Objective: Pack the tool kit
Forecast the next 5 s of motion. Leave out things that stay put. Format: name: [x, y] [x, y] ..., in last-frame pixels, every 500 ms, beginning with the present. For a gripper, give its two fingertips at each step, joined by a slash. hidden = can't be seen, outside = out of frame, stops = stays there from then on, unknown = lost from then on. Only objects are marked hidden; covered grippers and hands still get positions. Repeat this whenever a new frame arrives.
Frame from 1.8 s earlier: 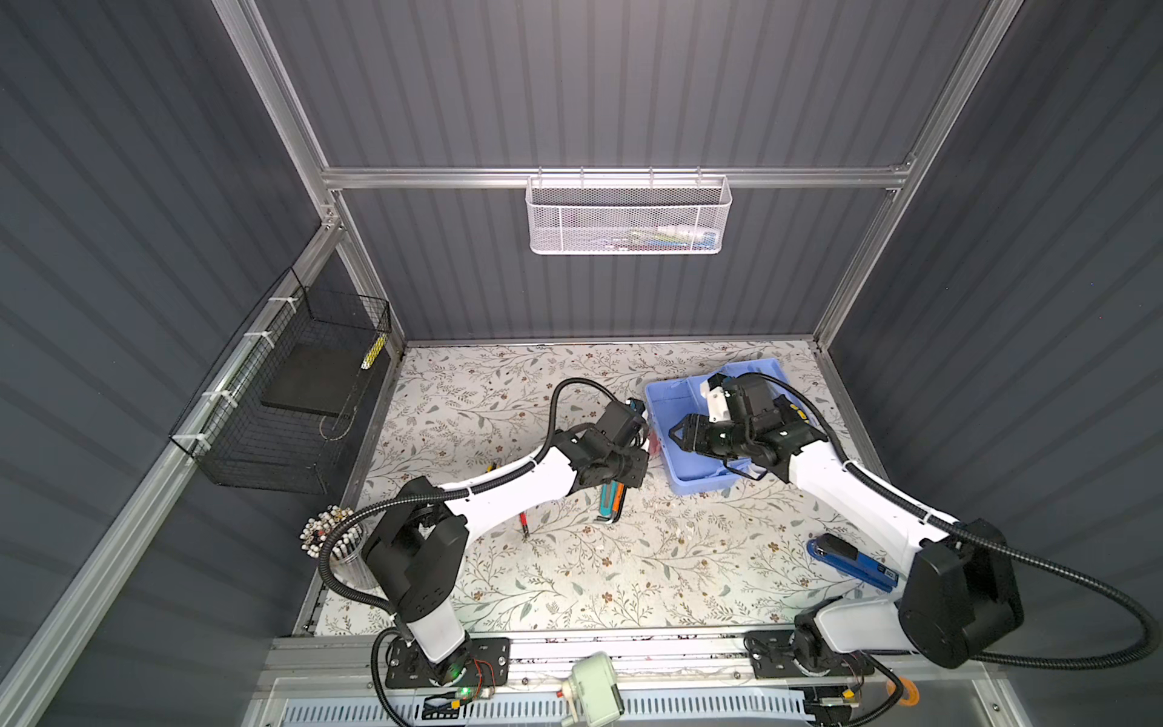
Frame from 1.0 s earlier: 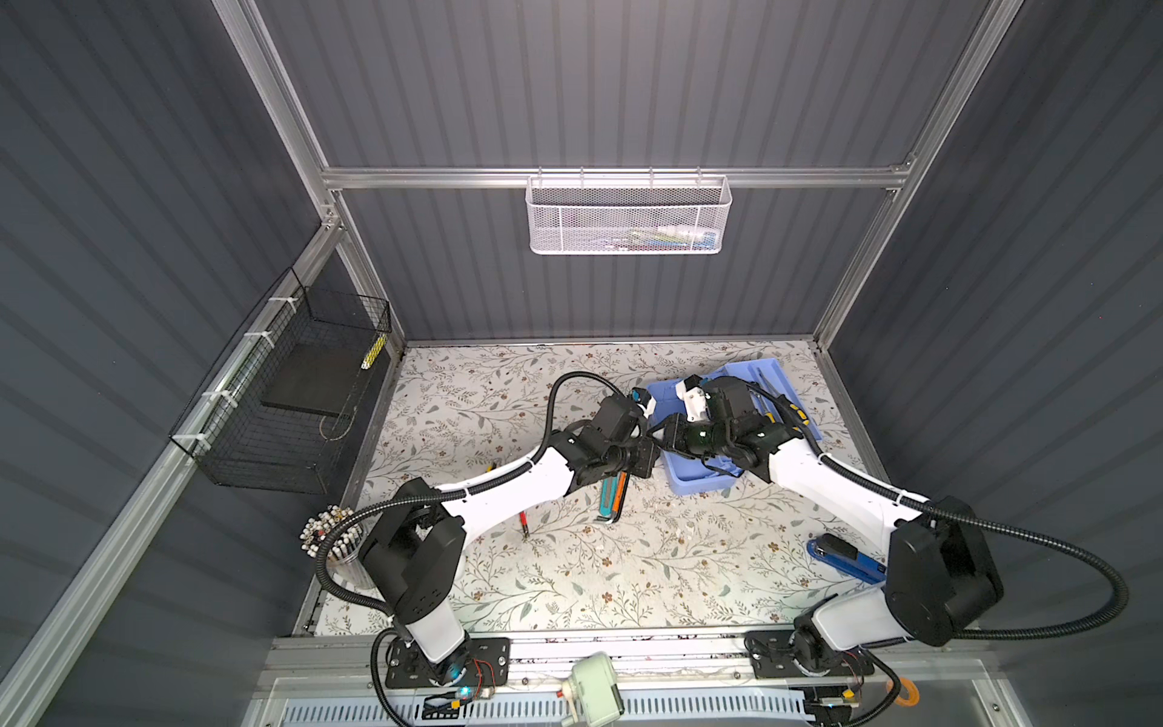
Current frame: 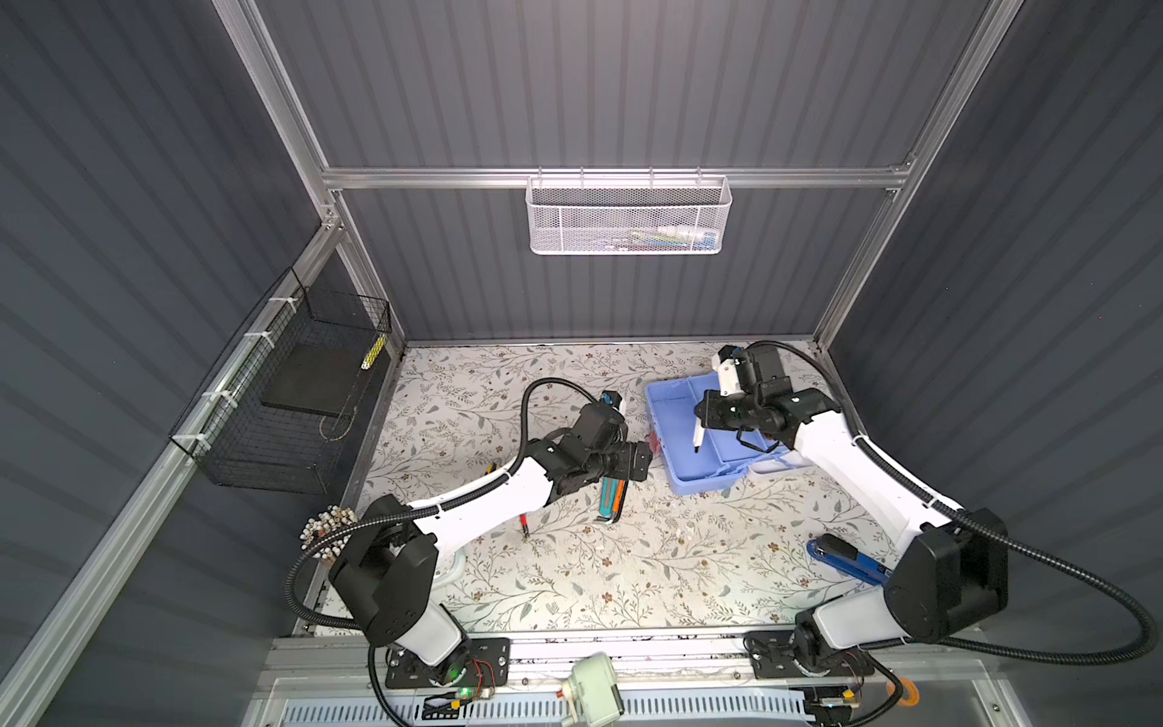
small white-handled screwdriver: [698, 434] [717, 427] [735, 422] [743, 423] [744, 423] [745, 423] [745, 423] hidden hidden hidden hidden
teal utility knife: [607, 494] [607, 494] [607, 494] [607, 494] [607, 494] [605, 493] [600, 491] [620, 462] [638, 451] [646, 451] [659, 448]
robot's left gripper: [606, 447]/[648, 454] [585, 468]/[627, 475] [585, 469]/[625, 477] [590, 477]/[619, 483] [591, 484]/[617, 490] [595, 482]/[612, 486] [595, 484]/[606, 486] [613, 457]/[625, 458] [632, 450]/[642, 451] [642, 445]/[652, 446] [639, 442]/[657, 445]
robot's right gripper: [695, 410]/[699, 410] [725, 395]/[729, 394] [722, 409]/[728, 405] [721, 412]/[736, 404] [716, 401]/[741, 392] [714, 403]/[743, 393] [696, 397]/[731, 392] [661, 416]/[688, 421] [641, 414]/[660, 419] [639, 413]/[651, 417] [643, 418]/[647, 420]

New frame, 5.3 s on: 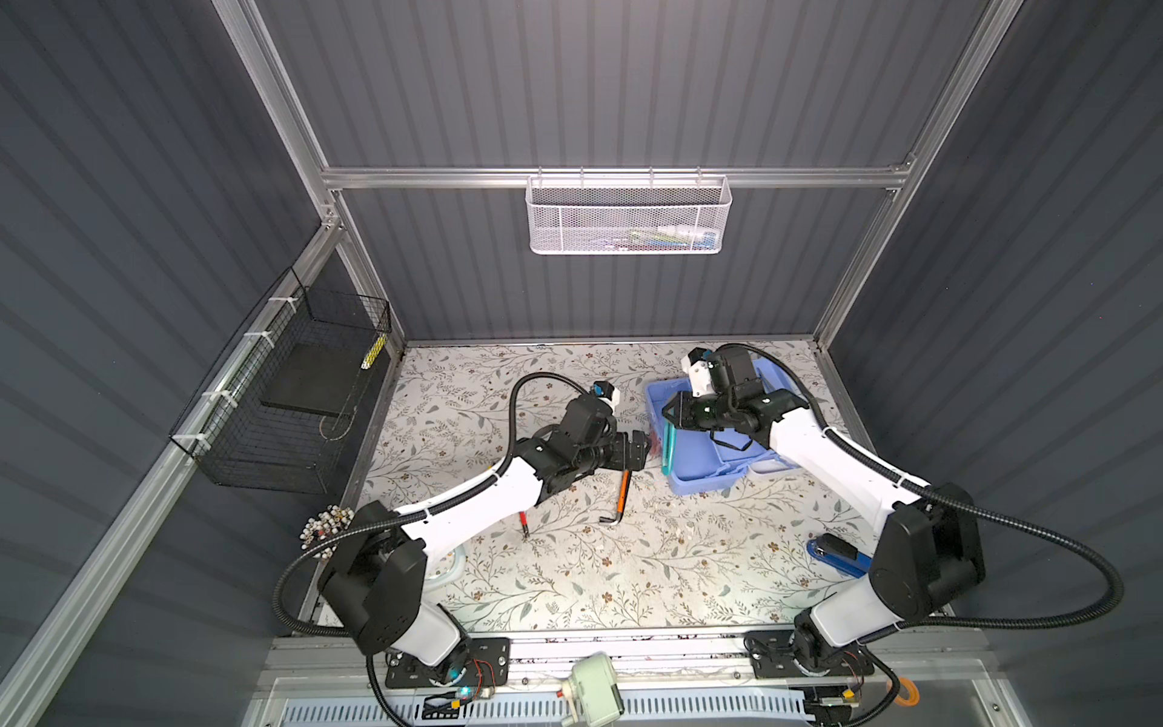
teal utility knife: [669, 445] [725, 424] [741, 421] [738, 424] [736, 427] [736, 427] [736, 427] [736, 427] hidden hidden hidden
yellow and black utility knife: hidden [485, 496] [485, 496] [485, 496] [488, 497] [492, 498] [498, 493] [546, 462] [595, 446] [611, 442] [617, 439]
robot's left gripper: [606, 437]/[647, 442] [518, 451]/[562, 446] [468, 477]/[513, 466] [462, 492]/[503, 481] [468, 502]/[502, 492] [483, 498]/[498, 494] [488, 492]/[502, 487] [538, 456]/[552, 453] [596, 444]/[610, 443] [608, 439]/[621, 438] [620, 434]/[632, 434]
robot's right gripper: [664, 412]/[669, 412] [717, 389]/[723, 388] [727, 396]/[732, 394] [720, 403]/[730, 399] [712, 404]/[732, 396] [705, 390]/[739, 381] [694, 391]/[733, 386] [645, 407]/[675, 408] [616, 410]/[634, 415] [609, 414]/[623, 419] [610, 417]/[617, 419]

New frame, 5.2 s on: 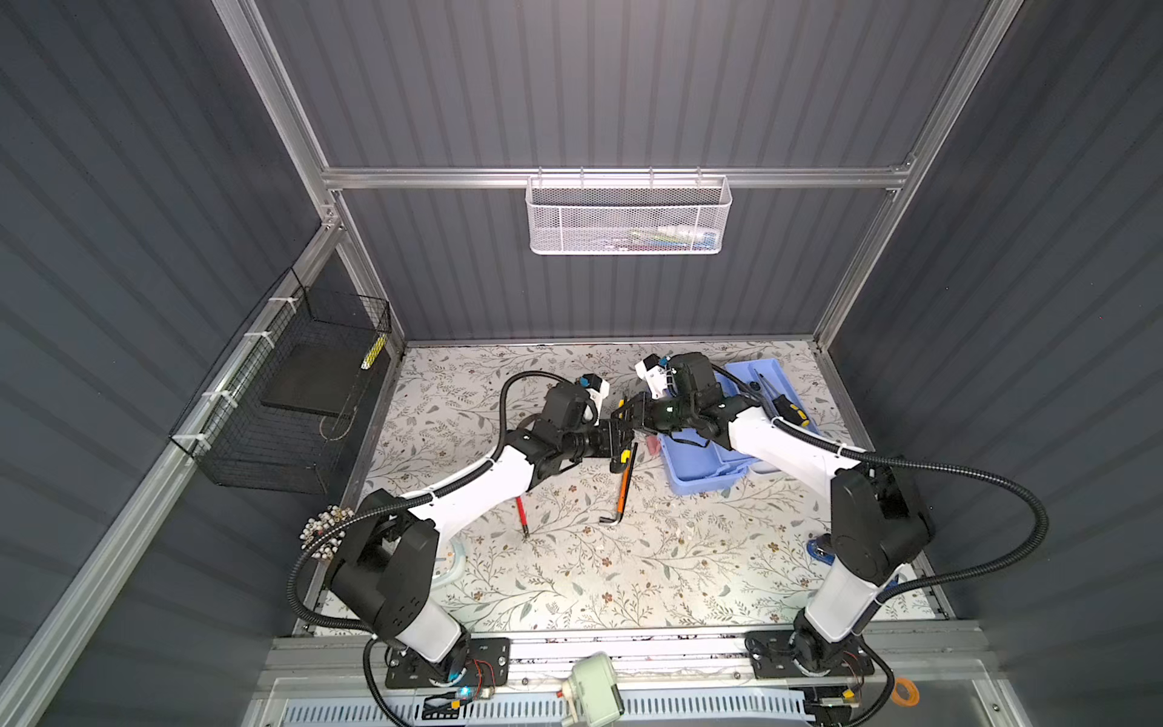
yellow and black utility knife: [620, 438] [669, 431] [718, 423] [729, 420] [741, 420] [737, 429] stops
robot's left gripper: [619, 434]/[633, 434] [586, 436]/[625, 435] [571, 460]/[612, 460] [571, 462]/[612, 463] [572, 462]/[613, 463] [572, 462]/[613, 462] [573, 464]/[614, 464] [572, 469]/[613, 469] [588, 472]/[617, 475] [610, 488]/[627, 491] [619, 490]/[629, 491]
robot's right gripper: [612, 417]/[615, 418] [670, 409]/[674, 410] [706, 403]/[711, 402] [714, 398]/[719, 397] [725, 401]/[730, 399] [725, 407]/[737, 402] [720, 415]/[737, 408] [707, 417]/[738, 410] [695, 432]/[724, 431] stops

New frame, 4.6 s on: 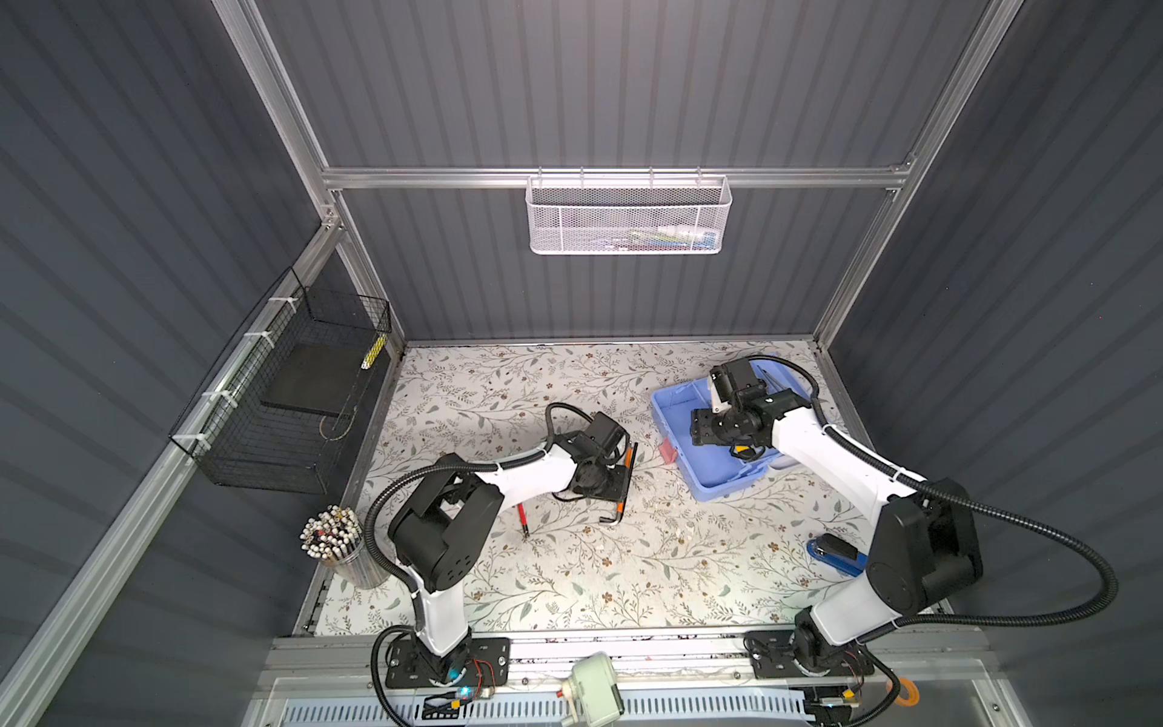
orange hex key: [623, 483] [623, 483] [623, 481] [623, 478] [623, 469] [631, 455] [643, 451] [649, 448] [689, 427] [708, 435] [712, 441]
robot's left gripper: [611, 490]/[626, 492] [620, 491]/[630, 492] [622, 499]/[628, 500] [623, 499]/[627, 500] [620, 483]/[624, 484] [627, 472]/[630, 472] [644, 467]/[647, 467] [632, 464]/[654, 465] [539, 466]/[582, 460] [500, 494]/[542, 487] [503, 501]/[532, 495]
robot's right gripper: [691, 431]/[721, 431] [691, 431]/[722, 431] [691, 431]/[722, 431] [692, 431]/[722, 431] [675, 433]/[704, 433] [648, 428]/[670, 431] [633, 435]/[646, 439] [636, 436]/[639, 436] [679, 413]/[682, 413] [701, 414]/[704, 412] [699, 421]/[702, 419]

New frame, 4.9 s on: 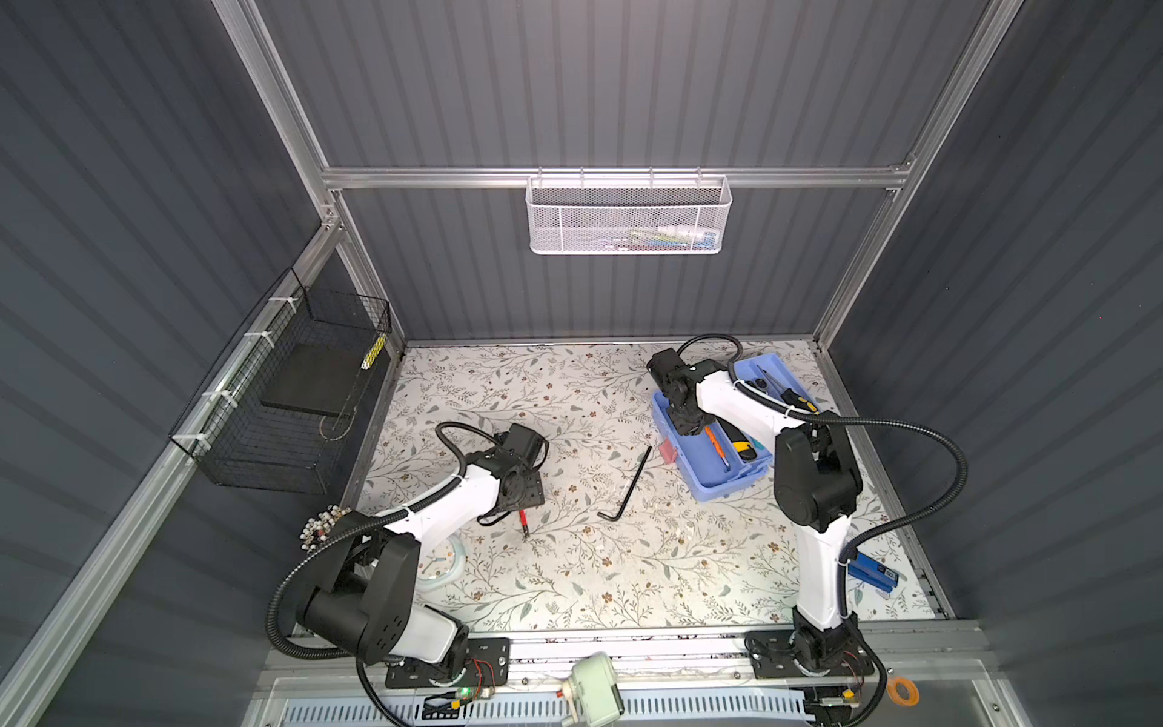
red hex key: [520, 500] [520, 500] [532, 496] [569, 477] [596, 463] [612, 461] [622, 456] [636, 446] [668, 446] [692, 443] [706, 442]
robot's left gripper: [500, 500]/[532, 494] [516, 503]/[531, 499] [531, 497]/[534, 496] [558, 485]/[561, 484] [596, 463]/[599, 463] [616, 459]/[618, 459] [623, 451]/[626, 451] [623, 448]/[635, 445] [598, 463]/[627, 458] [601, 479]/[633, 482] [616, 489]/[639, 494]
robot's right gripper: [699, 419]/[702, 417] [696, 424]/[706, 419] [687, 417]/[710, 407] [657, 421]/[681, 418] [616, 433]/[636, 436] [606, 425]/[620, 429] [609, 429]/[620, 432] [618, 430]/[621, 431] [665, 417]/[668, 417] [691, 417]/[694, 416] [690, 425]/[693, 424]

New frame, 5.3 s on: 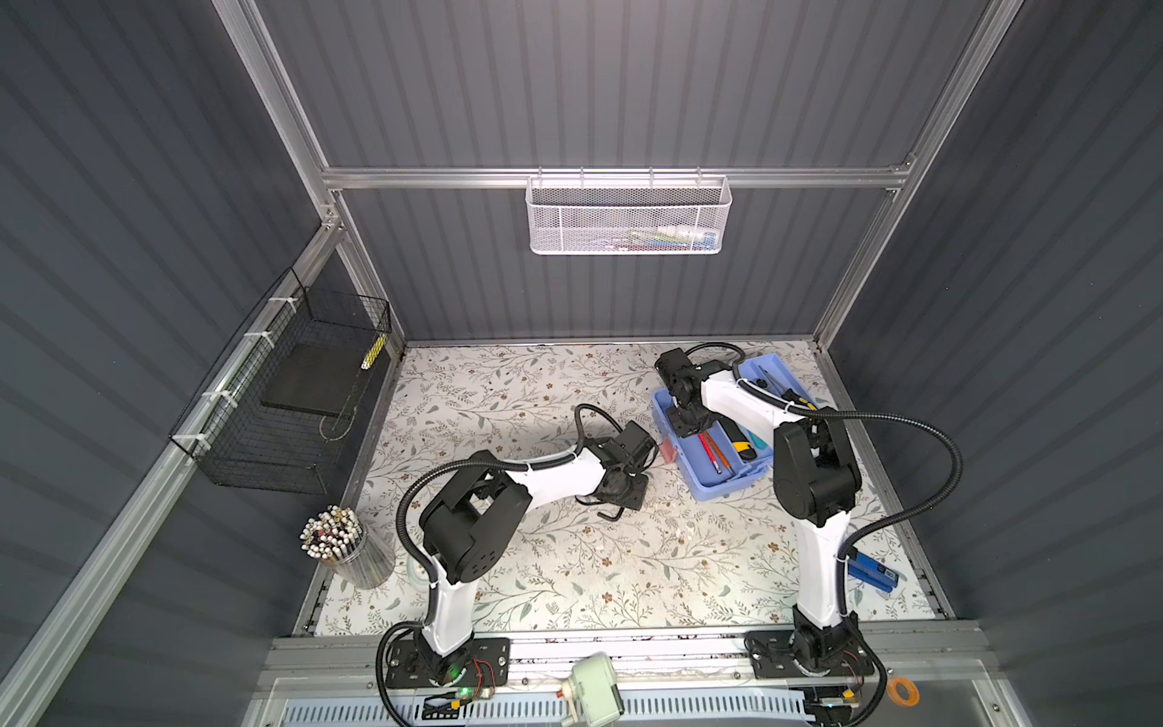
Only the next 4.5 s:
black hex key: [631, 487] [631, 487] [631, 487] [634, 479] [640, 467] [648, 459] [657, 453] [687, 440] stops
robot's left gripper: [622, 493]/[640, 499] [625, 496]/[630, 497] [628, 496]/[630, 497] [632, 490]/[634, 490] [639, 473]/[641, 474] [649, 467]/[651, 468] [638, 460]/[664, 464] [617, 462]/[658, 467] stops
robot's right gripper: [691, 427]/[695, 425] [688, 427]/[702, 422] [680, 414]/[703, 409] [669, 423]/[694, 422] [655, 434]/[675, 438] [645, 431]/[654, 435] [650, 431]/[651, 432] [688, 411]/[690, 411] [686, 404]/[688, 404] [682, 413]/[684, 412]

